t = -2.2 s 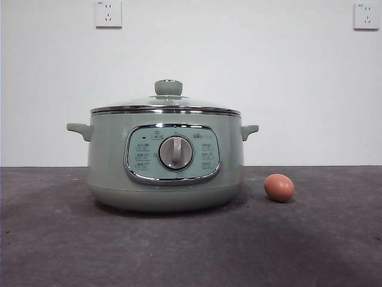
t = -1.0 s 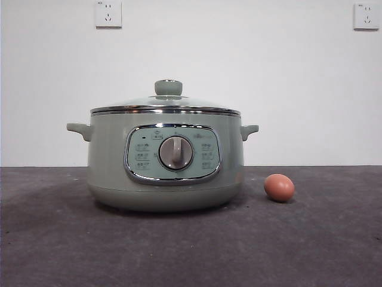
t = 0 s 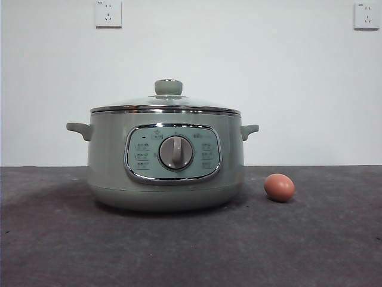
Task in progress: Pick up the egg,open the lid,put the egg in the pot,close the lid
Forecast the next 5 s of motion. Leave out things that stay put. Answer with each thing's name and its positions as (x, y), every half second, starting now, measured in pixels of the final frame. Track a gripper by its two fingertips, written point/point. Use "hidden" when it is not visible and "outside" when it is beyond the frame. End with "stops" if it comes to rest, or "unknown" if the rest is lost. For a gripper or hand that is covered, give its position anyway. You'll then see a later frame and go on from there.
glass pot lid: (166, 102) (166, 102) (166, 102) (166, 102) (166, 100) (140, 30) hidden hidden hidden hidden hidden
brown egg: (279, 188) (279, 188) (279, 188) (279, 188) (279, 188) (279, 188) (279, 188) (279, 188) (283, 182) (285, 163) (250, 60)
left gripper: outside (149, 62)/(184, 42) (152, 96)/(187, 86) (157, 94)/(181, 91) (157, 92)/(182, 89) outside outside outside outside outside outside
right gripper: outside outside outside outside outside (334, 20)/(381, 27) (289, 106)/(335, 115) (263, 172)/(309, 177) (268, 179)/(304, 181) (273, 161)/(299, 162) (239, 55)/(265, 59)

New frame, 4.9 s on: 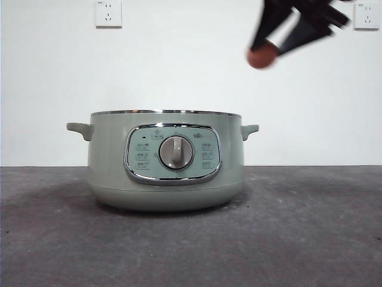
glass pot lid: hidden hidden hidden hidden hidden hidden (133, 37) (153, 78) (164, 97) (162, 97) (156, 98)
brown egg: (262, 55) (162, 92) hidden hidden hidden hidden hidden hidden hidden hidden hidden
left gripper: outside outside outside outside outside outside outside (143, 63)/(171, 59) (155, 87)/(181, 84) (153, 88)/(179, 85) (148, 89)/(174, 86)
right gripper: (251, 50)/(278, 54) (151, 90)/(176, 93) (155, 149)/(186, 152) (159, 102)/(200, 111) (171, 30)/(213, 47) outside outside outside outside outside outside

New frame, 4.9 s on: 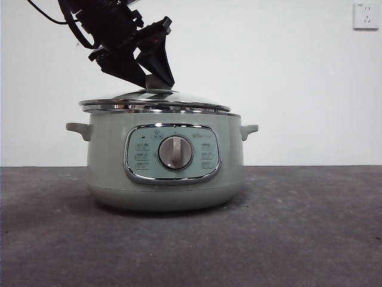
glass pot lid: (156, 97) (159, 98) (167, 102) stops
left gripper: (147, 88)/(173, 85) (151, 90)/(176, 87) (158, 94)/(183, 91) (157, 95)/(184, 91) (154, 90)/(184, 83) (150, 74)/(181, 62) outside outside outside outside outside

